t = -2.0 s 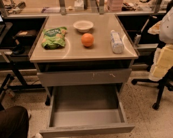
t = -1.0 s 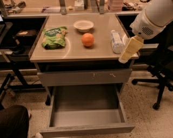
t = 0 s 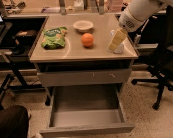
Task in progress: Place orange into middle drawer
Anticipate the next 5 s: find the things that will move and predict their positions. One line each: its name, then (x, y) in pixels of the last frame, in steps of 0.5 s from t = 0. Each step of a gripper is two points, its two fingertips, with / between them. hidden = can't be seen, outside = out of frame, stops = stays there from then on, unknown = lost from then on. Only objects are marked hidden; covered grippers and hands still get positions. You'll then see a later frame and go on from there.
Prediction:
robot gripper: (109, 51)/(119, 25) (100, 48)/(108, 25) (92, 48)/(98, 26) (88, 48)/(92, 26) (87, 47)/(91, 26) (88, 47)/(91, 26) (87, 47)/(90, 26) (86, 47)/(89, 29) (85, 47)/(88, 31) (85, 47)/(87, 34) (85, 46)/(86, 37)

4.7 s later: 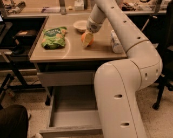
orange: (87, 39) (87, 39) (88, 39) (93, 34) (97, 35) (100, 40) (102, 44) (101, 52) (97, 71) (94, 87) (93, 92)
robot gripper: (85, 46)/(86, 37) (85, 46)/(86, 37) (85, 45)/(86, 36) (90, 41)/(91, 32) (93, 42)/(94, 33) (95, 47)/(96, 37) (96, 51)/(98, 41) (95, 59)/(96, 49) (90, 78)/(92, 68) (87, 93)/(88, 84) (86, 97)/(88, 88)

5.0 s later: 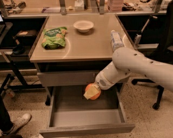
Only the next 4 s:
orange: (93, 92) (93, 102) (92, 105) (91, 107) (88, 112) (87, 113) stops
robot gripper: (86, 97)/(88, 88) (86, 106)/(88, 98) (86, 108)/(88, 102) (85, 110)/(86, 104) (82, 113)/(84, 108) stops

